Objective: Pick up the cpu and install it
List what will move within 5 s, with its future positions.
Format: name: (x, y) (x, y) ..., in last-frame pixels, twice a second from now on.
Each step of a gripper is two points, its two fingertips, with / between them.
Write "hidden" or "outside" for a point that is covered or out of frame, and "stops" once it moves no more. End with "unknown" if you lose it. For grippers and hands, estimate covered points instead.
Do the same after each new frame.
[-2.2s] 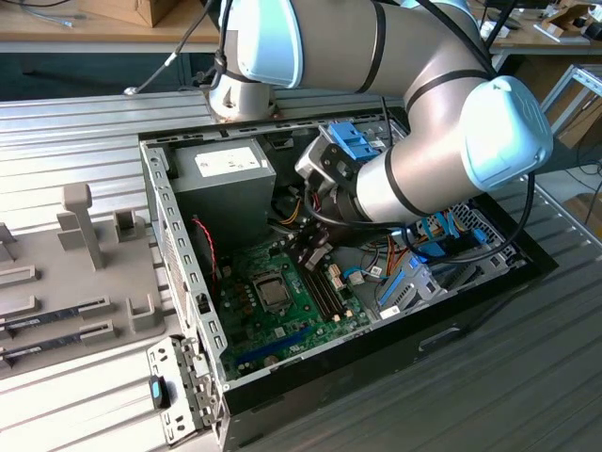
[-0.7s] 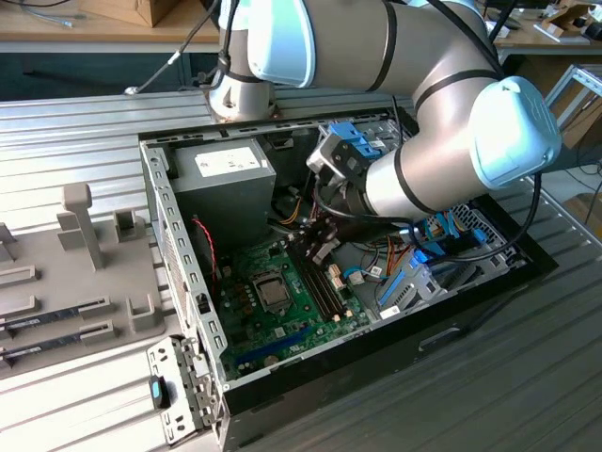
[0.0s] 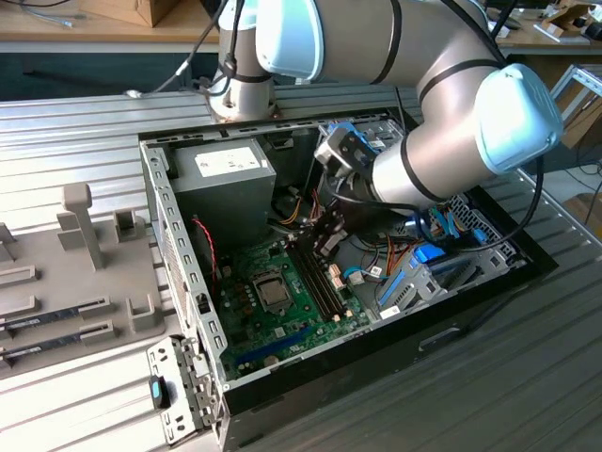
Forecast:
gripper: (304, 239)/(304, 239) (304, 235)/(304, 235) (302, 232)/(302, 232) (307, 245)/(307, 245) (309, 245)/(309, 245) (317, 244)/(317, 244) (325, 242)/(325, 243) stops

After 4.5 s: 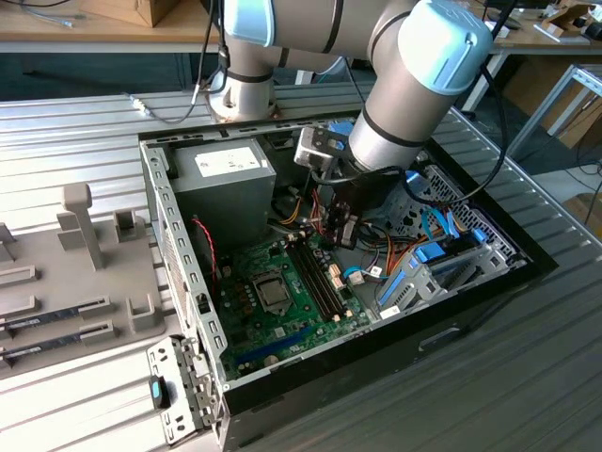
gripper: (324, 245)/(324, 245) (324, 246)/(324, 247) (324, 248)/(324, 248) (325, 249)/(325, 250) (325, 250)/(325, 250) (319, 244)/(319, 245) (312, 236)/(312, 236) (295, 232)/(295, 232) (280, 236)/(281, 236) stops

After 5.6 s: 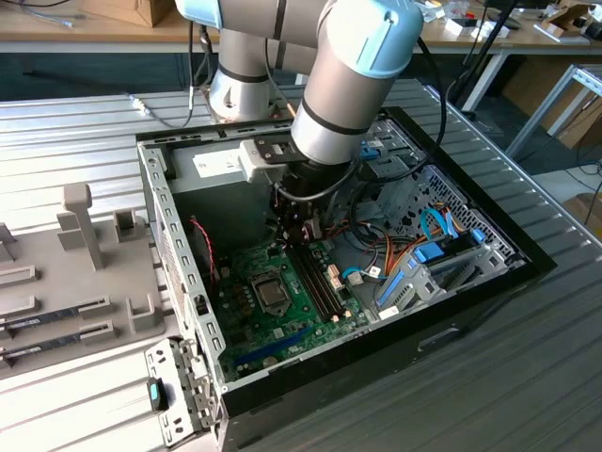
gripper: (280, 240)/(280, 240) (282, 237)/(282, 237) (283, 238)/(283, 239) (284, 241)/(284, 242) (287, 246)/(287, 247) (288, 249)/(288, 250) (291, 255)/(291, 255) (293, 260)/(293, 260) (296, 267)/(296, 267) (297, 270)/(297, 270) (297, 273)/(297, 274)

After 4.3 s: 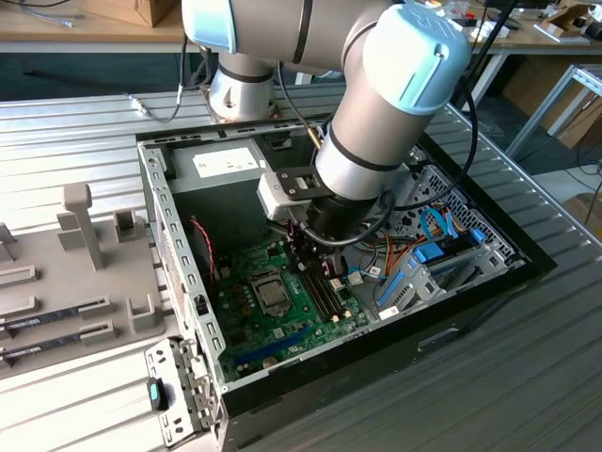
gripper: (297, 269)/(297, 269) (297, 272)/(297, 272) (298, 277)/(298, 277) (299, 281)/(299, 282) (300, 286)/(300, 286) (300, 287)/(300, 288) (301, 291)/(301, 291) (302, 295)/(302, 295) (301, 297)/(301, 297) (301, 297)/(301, 298) (294, 299)/(295, 300)

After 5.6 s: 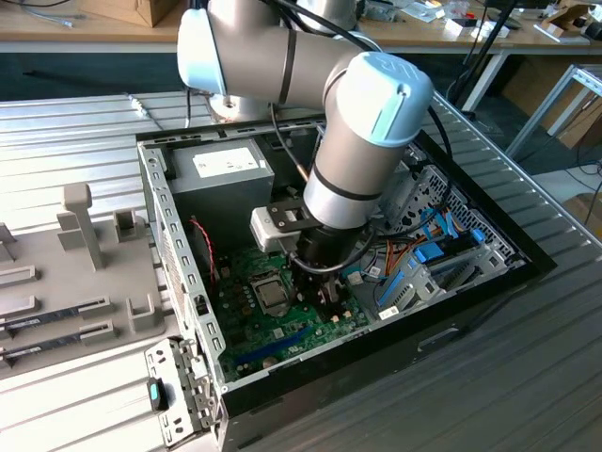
gripper: (295, 300)/(296, 301) (302, 300)/(302, 301) (307, 300)/(307, 301) (308, 301)/(308, 301) (312, 300)/(312, 300) (314, 299)/(314, 299) (316, 297)/(316, 297) (317, 293)/(318, 294) (316, 288)/(316, 288) (314, 280)/(314, 281) (315, 276)/(315, 276)

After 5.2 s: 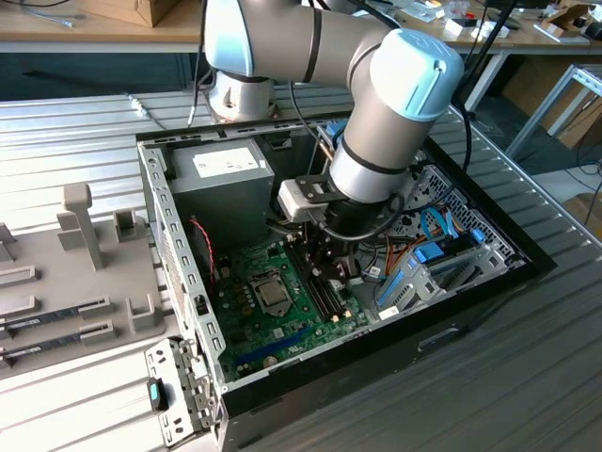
gripper: (313, 275)/(313, 276) (313, 279)/(313, 279) (314, 284)/(314, 284) (312, 290)/(312, 290) (305, 294)/(305, 295) (304, 293)/(304, 293) (302, 284)/(302, 284) (300, 273)/(300, 273) (294, 258)/(294, 258) (287, 236)/(288, 237) (285, 222)/(285, 223)

